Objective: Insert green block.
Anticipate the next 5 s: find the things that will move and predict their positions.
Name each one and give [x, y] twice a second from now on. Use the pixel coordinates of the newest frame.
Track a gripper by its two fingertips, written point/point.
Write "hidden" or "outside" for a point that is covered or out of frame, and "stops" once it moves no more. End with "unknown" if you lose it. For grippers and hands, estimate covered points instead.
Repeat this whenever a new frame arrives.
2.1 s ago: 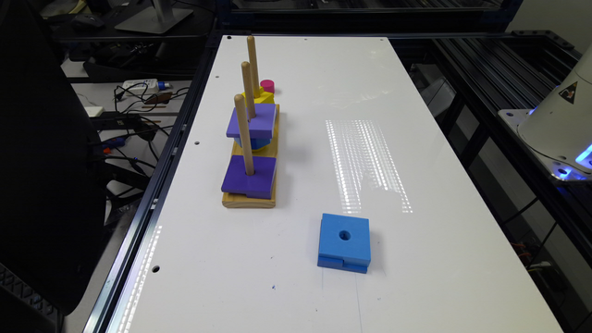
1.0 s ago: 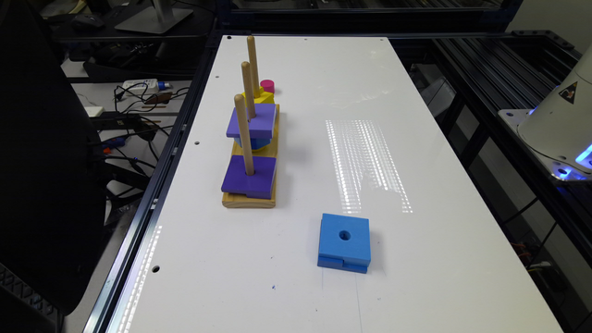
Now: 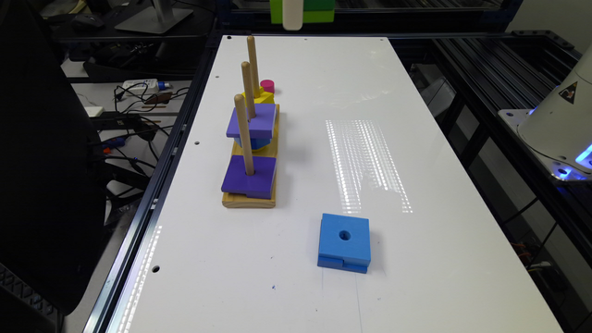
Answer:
green square block: [302, 1] [283, 22] [267, 46] [255, 59] [249, 65] stops
white robot gripper: [292, 28]/[296, 3] [274, 52]/[279, 24] [258, 74]/[266, 45] [247, 87]/[257, 58] [240, 93]/[251, 64] stops

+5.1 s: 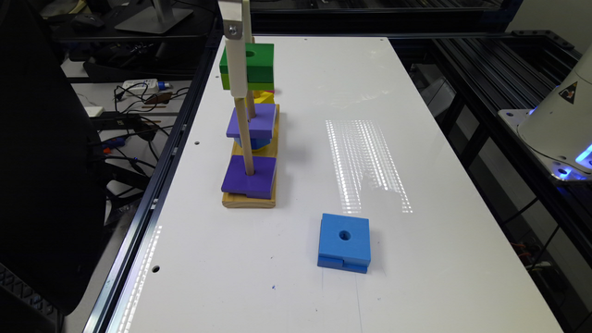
green square block: [247, 67] [246, 68] [245, 74] [244, 80] [244, 84] stops
white robot gripper: [239, 94]/[249, 66] [237, 95]/[247, 67] [236, 101]/[246, 72] [236, 108]/[246, 78] [237, 112]/[247, 82] stops

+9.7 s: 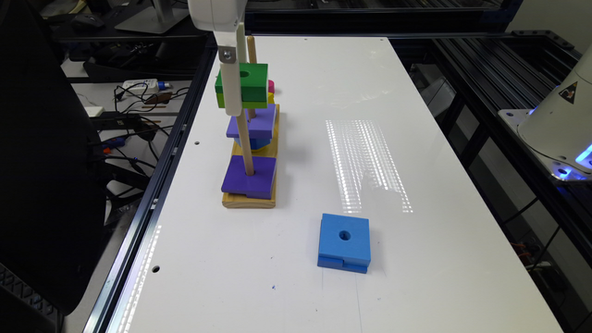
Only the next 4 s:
green square block: [241, 86] [237, 109] [237, 111] [237, 112] [238, 114] [239, 118] [239, 121] stops
white robot gripper: [233, 114]/[243, 84] [228, 136]/[240, 105] [228, 139]/[240, 106] [228, 139]/[240, 107] [229, 141]/[240, 109] [231, 145]/[242, 113] [232, 148]/[242, 116] stops

